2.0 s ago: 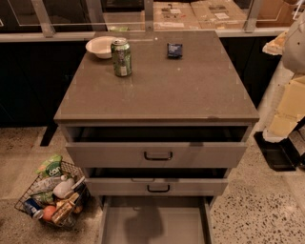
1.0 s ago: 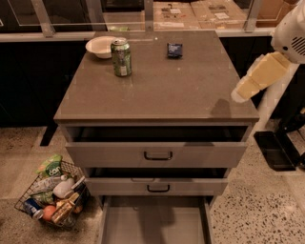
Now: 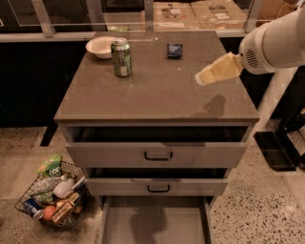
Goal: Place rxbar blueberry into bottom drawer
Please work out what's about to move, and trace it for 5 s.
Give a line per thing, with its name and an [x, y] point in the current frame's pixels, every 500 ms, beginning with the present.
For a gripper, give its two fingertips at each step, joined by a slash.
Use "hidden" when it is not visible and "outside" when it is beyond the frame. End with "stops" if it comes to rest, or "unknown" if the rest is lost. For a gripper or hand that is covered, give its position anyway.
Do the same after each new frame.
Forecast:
robot gripper with yellow fingers: [198, 80]/[216, 65] [201, 64]/[219, 51] [198, 64]/[217, 51] [178, 47]/[203, 36] [158, 33]/[190, 26] [148, 29]/[183, 22] [145, 30]/[182, 24] [143, 35]/[182, 28] [142, 41]/[183, 34] [148, 45]/[188, 39] [150, 48]/[190, 42]

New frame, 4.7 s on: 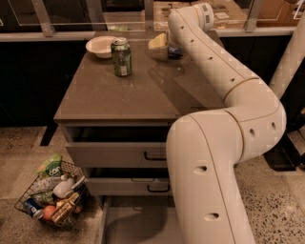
dark blue rxbar blueberry: [174, 51] [174, 51] [174, 51] [174, 51] [174, 51] [172, 51] [172, 47] [174, 38] [179, 24] [188, 15] [200, 15]
robot gripper with yellow fingers: [149, 46]/[190, 41] [150, 49]/[189, 43] [151, 51]/[189, 46] [153, 52]/[188, 47] [156, 51]/[183, 47] [160, 50]/[177, 48] [162, 46]/[175, 44] [164, 37]/[177, 35] [168, 23]/[182, 20] [177, 14]/[190, 11] [188, 13]/[200, 9]

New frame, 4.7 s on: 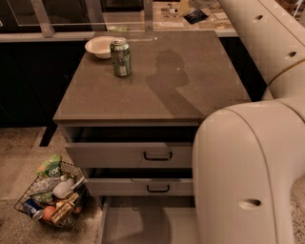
dark blue rxbar blueberry: [191, 12] [205, 16] [219, 20] [228, 25] [228, 29] [228, 34] [231, 40] [243, 56] [251, 90] [251, 119] [251, 148]
robot gripper with yellow fingers: [180, 11]/[193, 8] [192, 14]/[204, 10] [204, 17]/[216, 12] [212, 21]/[223, 15] [212, 26]/[222, 20] [211, 31]/[221, 25] [213, 37]/[223, 31] [225, 54]/[234, 46] [233, 86]/[246, 74] [234, 117]/[246, 102] [234, 147]/[245, 131]

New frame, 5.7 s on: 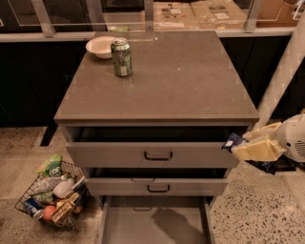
dark blue rxbar blueberry: [251, 153] [252, 181] [247, 211] [240, 215] [233, 220] [223, 222] [215, 222] [212, 229] [207, 236] [201, 240] [197, 240]
robot gripper with yellow fingers: [234, 152]/[244, 136] [235, 178]/[245, 162] [231, 209]/[241, 192] [225, 213]/[235, 197] [219, 218]/[229, 202] [210, 220]/[221, 206] [204, 222]/[214, 207] [202, 229]/[211, 214] [197, 237]/[204, 222] [192, 241]/[199, 226] [189, 242]/[195, 227]

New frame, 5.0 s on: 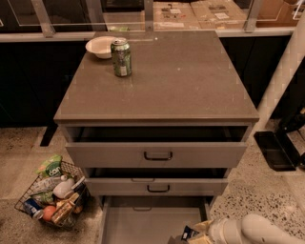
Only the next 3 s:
dark blue rxbar blueberry: [197, 240] [188, 241] [178, 242] [172, 242] hidden [159, 242] [162, 242]
robot gripper with yellow fingers: [189, 242]/[195, 227] [181, 242]/[185, 230] [173, 242]/[175, 233] [165, 242]/[167, 237] [158, 242]/[160, 242] [157, 242]/[160, 242] [156, 242]/[162, 238]

